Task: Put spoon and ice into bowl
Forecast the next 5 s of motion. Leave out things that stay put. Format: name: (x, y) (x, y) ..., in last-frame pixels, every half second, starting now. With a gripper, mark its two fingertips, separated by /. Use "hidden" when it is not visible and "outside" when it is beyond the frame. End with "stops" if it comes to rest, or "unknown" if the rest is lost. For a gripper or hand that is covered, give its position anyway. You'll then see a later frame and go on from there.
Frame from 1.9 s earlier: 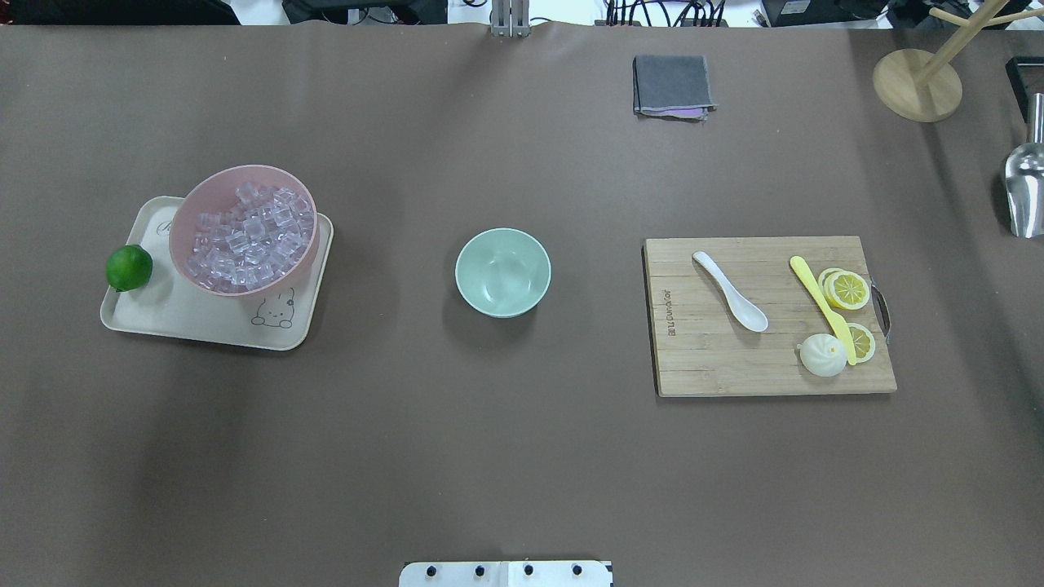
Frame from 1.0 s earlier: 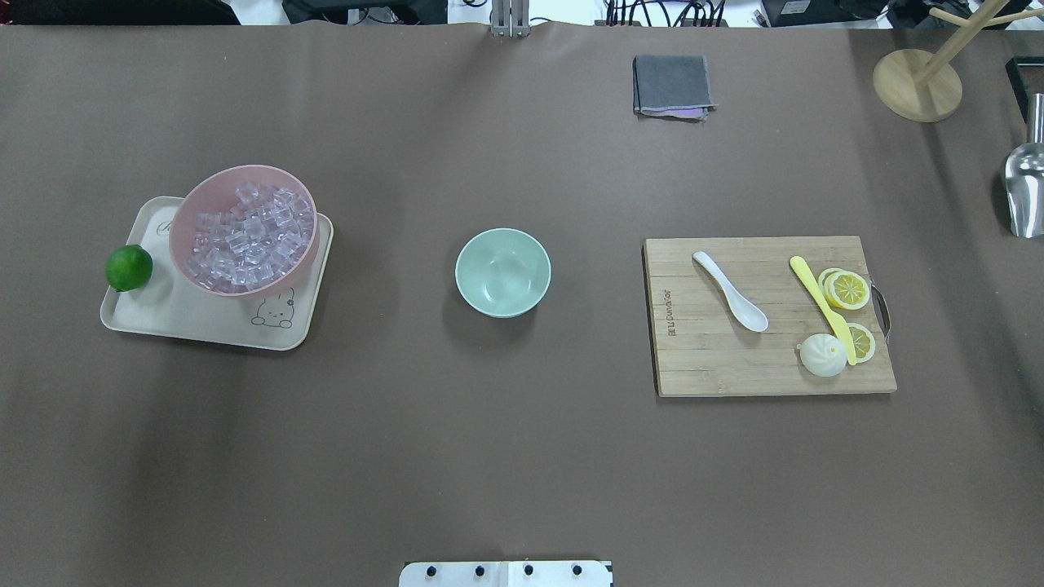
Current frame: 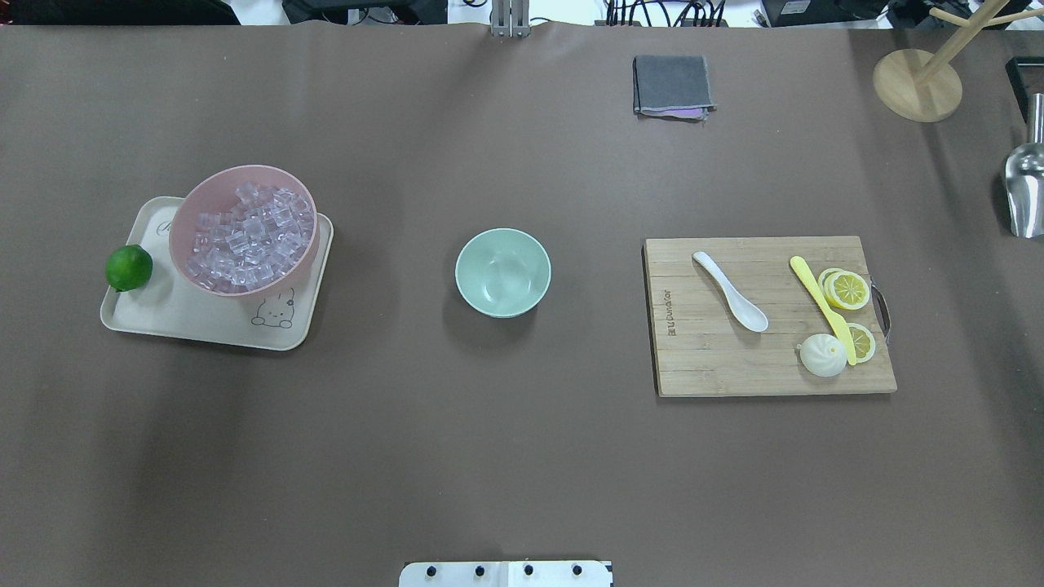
white ceramic spoon: (732, 295) (732, 295) (732, 295) (732, 295) (732, 295) (732, 295) (732, 295) (732, 295) (724, 295) (683, 281) (571, 271)
robot's left gripper: outside outside outside outside (39, 176)/(105, 175) (96, 186)/(159, 186) (103, 189)/(166, 190) (103, 189)/(167, 189) (104, 189)/(167, 189) (111, 187)/(175, 186) (146, 203)/(209, 205)
robot's right gripper: outside outside outside (960, 213)/(1016, 213) (834, 230)/(889, 224) (717, 272)/(764, 260) (708, 284)/(740, 272) (702, 282)/(731, 271) (712, 283)/(721, 279) (666, 259)/(676, 256) (571, 240)/(581, 244)

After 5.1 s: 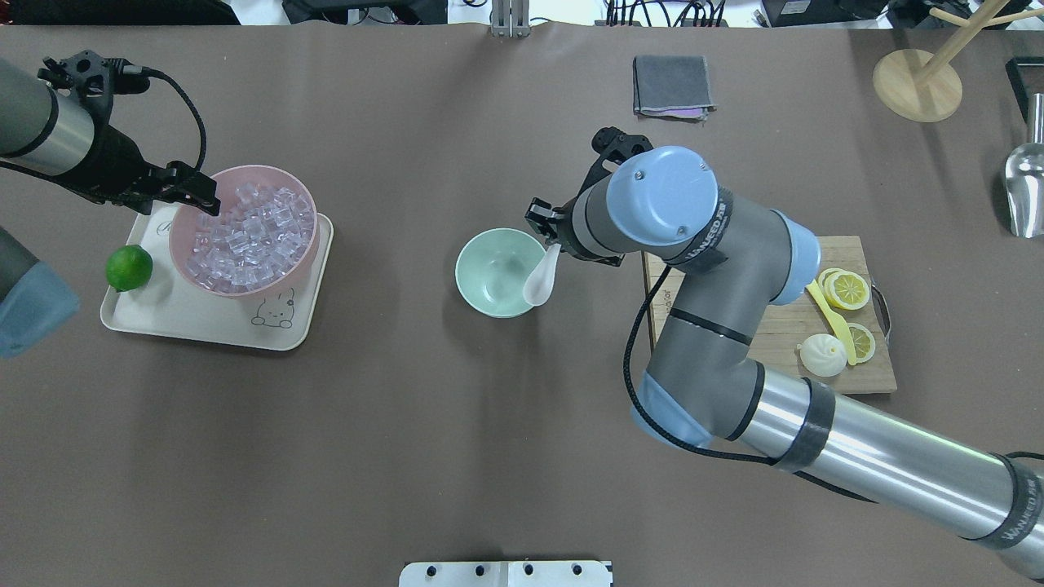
white ceramic spoon: (543, 269) (503, 254) (508, 261) stops
clear ice cube: (274, 217) (274, 217) (274, 217) (274, 217) (274, 217) (274, 217) (274, 217) (274, 217) (274, 217) (272, 217) (302, 221)
robot's left gripper: (151, 207)/(214, 208) (155, 211)/(217, 213) (172, 221)/(234, 226) (194, 228)/(249, 238) (200, 219)/(247, 233) (216, 211)/(260, 225) (224, 211)/(265, 224) (232, 212)/(271, 225) (236, 215)/(272, 226) (241, 219)/(271, 229) (250, 222)/(265, 226)
robot's right gripper: (553, 238)/(563, 243) (515, 225)/(523, 232) (506, 208)/(547, 238) (550, 204)/(603, 232) (588, 206)/(644, 227) (654, 215)/(713, 230) (667, 217)/(726, 230) (676, 220)/(736, 233) stops

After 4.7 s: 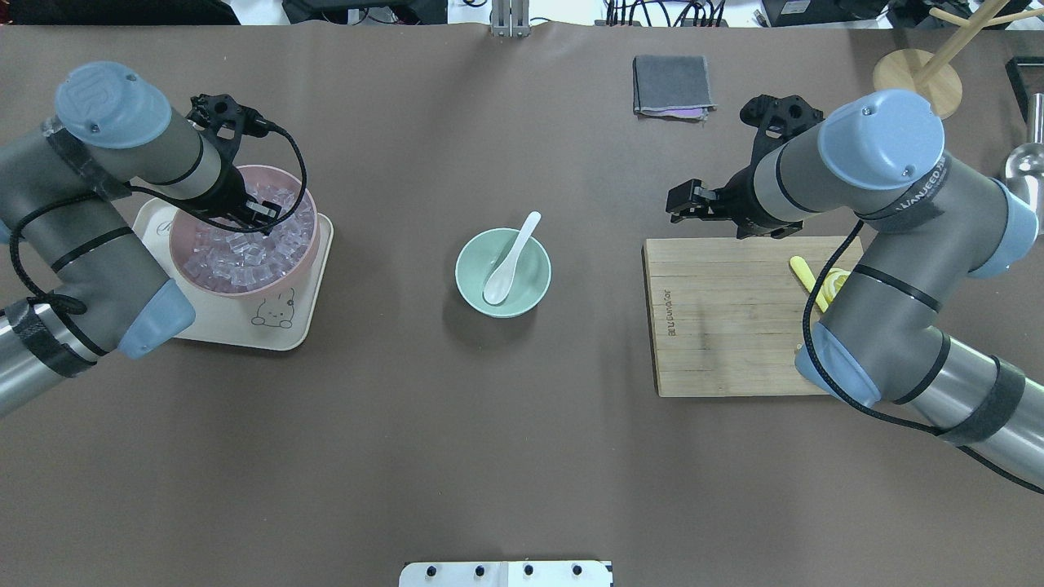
clear ice cube: (271, 217) (324, 224) (378, 232) (431, 239) (474, 282) (493, 303) stops
robot's left gripper: (249, 223)/(265, 228) (250, 217)/(264, 222) (300, 190)/(315, 193) (414, 230)/(430, 231) (484, 259)/(500, 261) (364, 223)/(414, 235) (104, 160)/(165, 190) outside outside outside outside
robot's right gripper: (677, 215)/(737, 229) (678, 212)/(738, 227) (707, 201)/(768, 215) (777, 196)/(839, 204) (845, 198)/(908, 201) (895, 205)/(959, 204) (989, 188)/outside outside outside outside outside

